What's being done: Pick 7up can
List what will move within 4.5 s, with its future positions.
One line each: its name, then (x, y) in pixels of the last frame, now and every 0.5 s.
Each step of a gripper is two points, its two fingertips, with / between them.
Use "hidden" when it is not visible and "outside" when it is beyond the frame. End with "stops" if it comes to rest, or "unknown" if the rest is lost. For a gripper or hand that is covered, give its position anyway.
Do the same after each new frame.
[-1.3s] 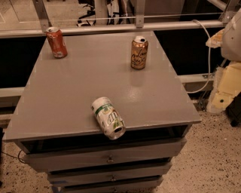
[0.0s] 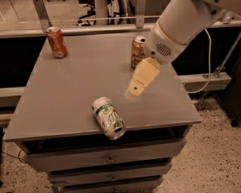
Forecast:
white and green 7up can: (108, 118) (108, 118) (108, 118) (108, 118) (108, 118) (108, 118) (110, 117) (118, 100) (127, 81) (133, 68)
robot gripper: (131, 98)/(146, 51) (112, 103)/(135, 62) (94, 107)/(123, 74) (89, 115)/(123, 83) (83, 123)/(123, 93) (85, 126)/(119, 103) (93, 121)/(113, 108) (101, 101)/(121, 90) (111, 78)/(128, 68) (118, 61)/(133, 53)

